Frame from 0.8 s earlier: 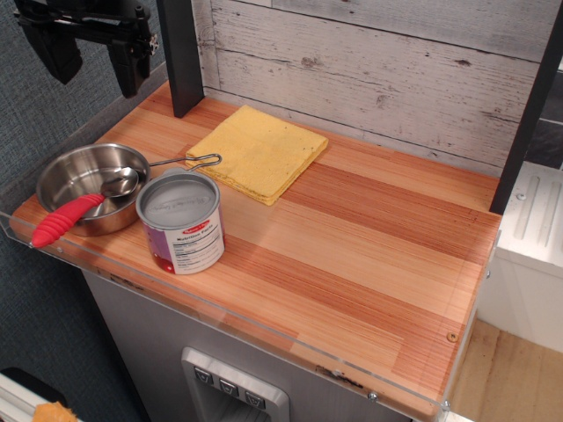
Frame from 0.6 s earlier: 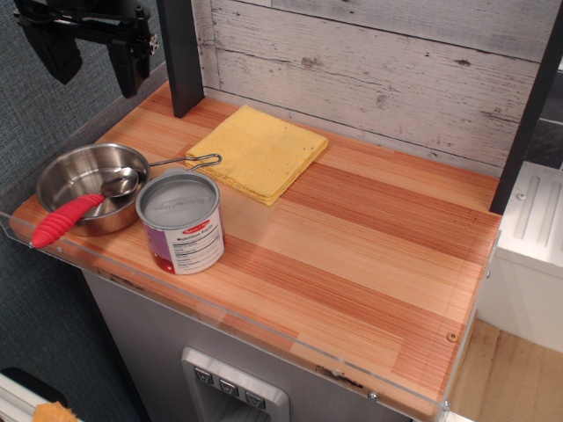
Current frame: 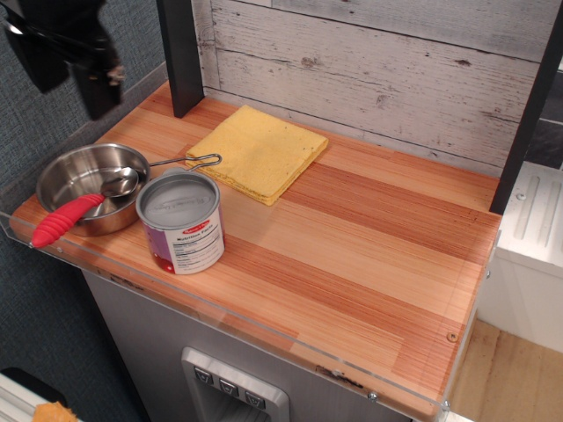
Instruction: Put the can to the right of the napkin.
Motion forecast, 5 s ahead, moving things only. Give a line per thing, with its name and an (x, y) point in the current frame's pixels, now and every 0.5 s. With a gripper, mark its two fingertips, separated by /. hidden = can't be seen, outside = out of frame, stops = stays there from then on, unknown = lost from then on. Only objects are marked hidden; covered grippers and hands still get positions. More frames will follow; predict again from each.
cherry can with gray lid: (182, 223) (182, 223) (182, 223) (182, 223) (182, 223) (224, 226) (274, 223) (331, 212) (379, 209) (417, 209) (425, 207)
black robot gripper: (49, 90)/(99, 117) (35, 104)/(52, 141) (80, 147)/(63, 195) (116, 163)/(98, 209) (141, 180)/(121, 228) (183, 185)/(168, 233) (230, 185)/(223, 232) (285, 180)/(286, 223) (329, 181)/(337, 225) (366, 181)/(376, 224) (368, 181)/(380, 223)

